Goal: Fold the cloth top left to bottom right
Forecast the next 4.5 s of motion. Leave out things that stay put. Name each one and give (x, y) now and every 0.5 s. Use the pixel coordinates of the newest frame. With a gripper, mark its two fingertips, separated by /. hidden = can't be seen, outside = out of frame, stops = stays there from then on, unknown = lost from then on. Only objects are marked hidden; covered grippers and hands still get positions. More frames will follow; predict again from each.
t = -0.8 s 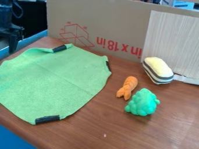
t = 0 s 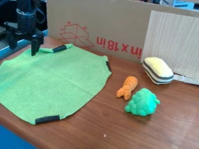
green cloth: (51, 81) (51, 81) (51, 81) (51, 81) (51, 81) (50, 81) (48, 79) (45, 90) (44, 98) (43, 102)
black robot gripper: (13, 49)/(33, 56) (24, 43)/(41, 50) (34, 40)/(49, 47) (43, 43)/(57, 51) (51, 49)/(59, 53) (51, 53)/(53, 54) (38, 50)/(40, 51) (27, 83)/(29, 84) (19, 108)/(23, 109) (13, 113)/(23, 126)

